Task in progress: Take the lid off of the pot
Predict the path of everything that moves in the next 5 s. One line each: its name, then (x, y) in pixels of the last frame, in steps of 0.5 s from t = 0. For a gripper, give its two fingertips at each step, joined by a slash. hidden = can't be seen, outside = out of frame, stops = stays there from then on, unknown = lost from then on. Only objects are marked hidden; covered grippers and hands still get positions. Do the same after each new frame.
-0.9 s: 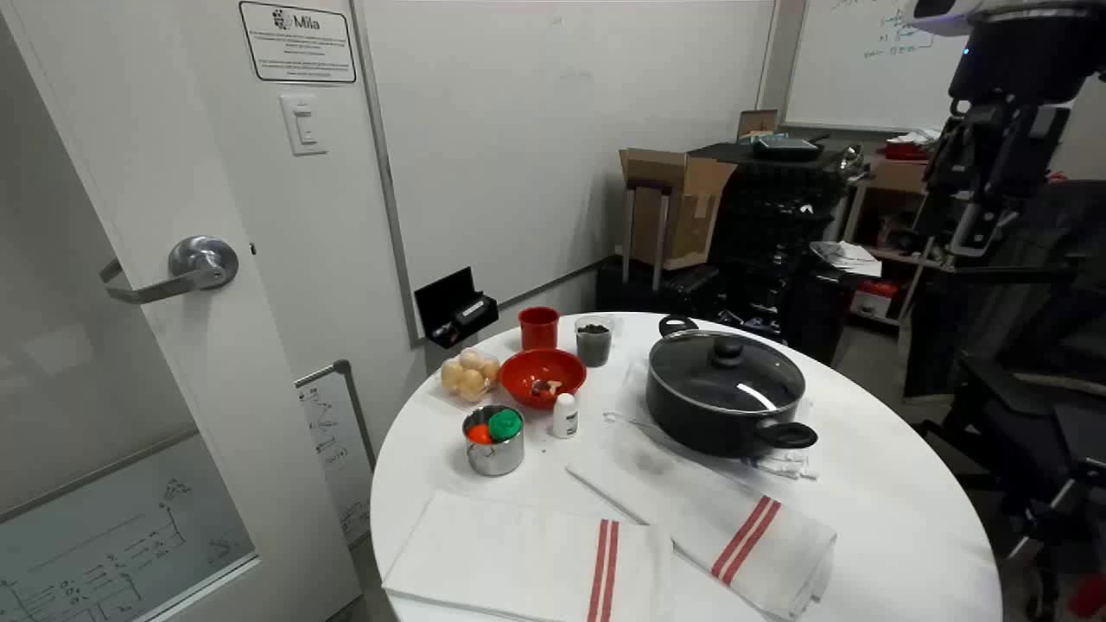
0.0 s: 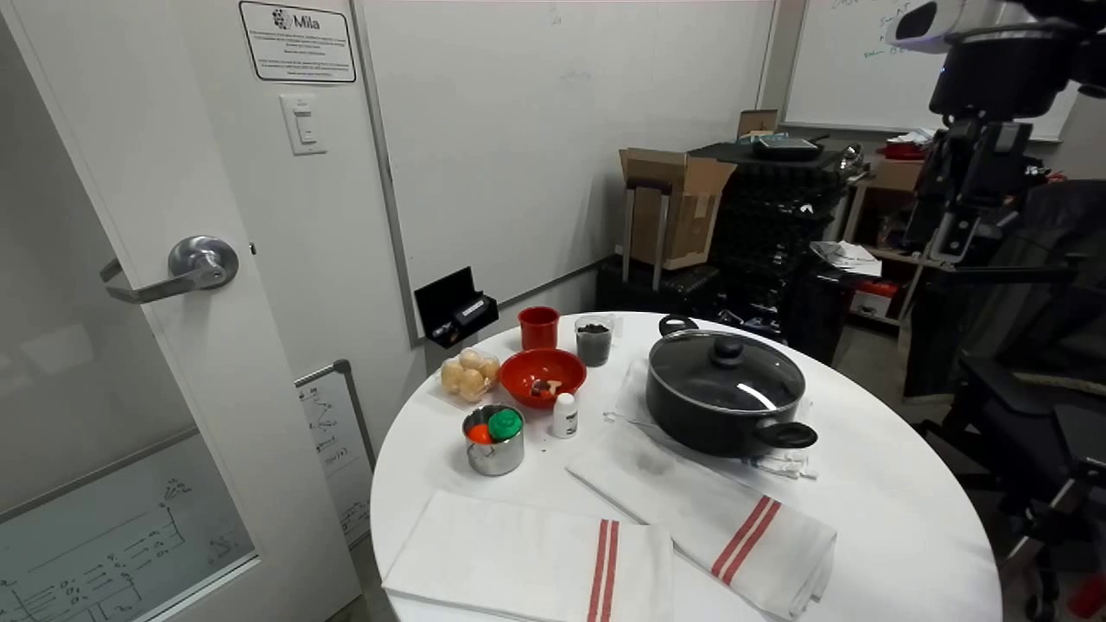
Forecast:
glass lid with black knob: (726, 368) (726, 368) (726, 368) (726, 368) (726, 368) (727, 368) (727, 368) (731, 364) (737, 355) (744, 346) (725, 357)
gripper: (914, 241)/(938, 259) (855, 262)/(840, 278) (794, 288)/(764, 299) (770, 309)/(734, 319) (756, 328)/(715, 337) (755, 337)/(712, 347) (755, 344)/(717, 353) (744, 349)/(721, 355) (748, 348)/(725, 353) (766, 328)/(743, 333) (752, 312)/(729, 320)

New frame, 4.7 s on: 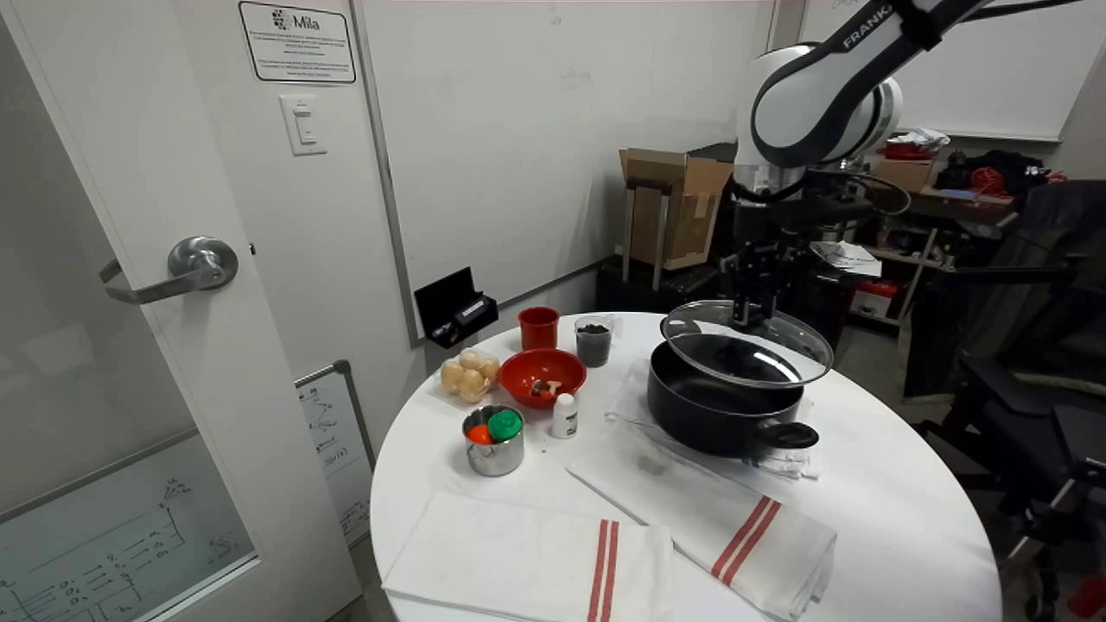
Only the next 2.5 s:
glass lid with black knob: (747, 342) (706, 369) (666, 396) (628, 424) (608, 461) (598, 480)
gripper: (766, 318)/(743, 324) (732, 315)/(711, 325) (684, 338)/(664, 353) (642, 381)/(623, 401) (613, 419)/(594, 441) (615, 461)/(597, 483)

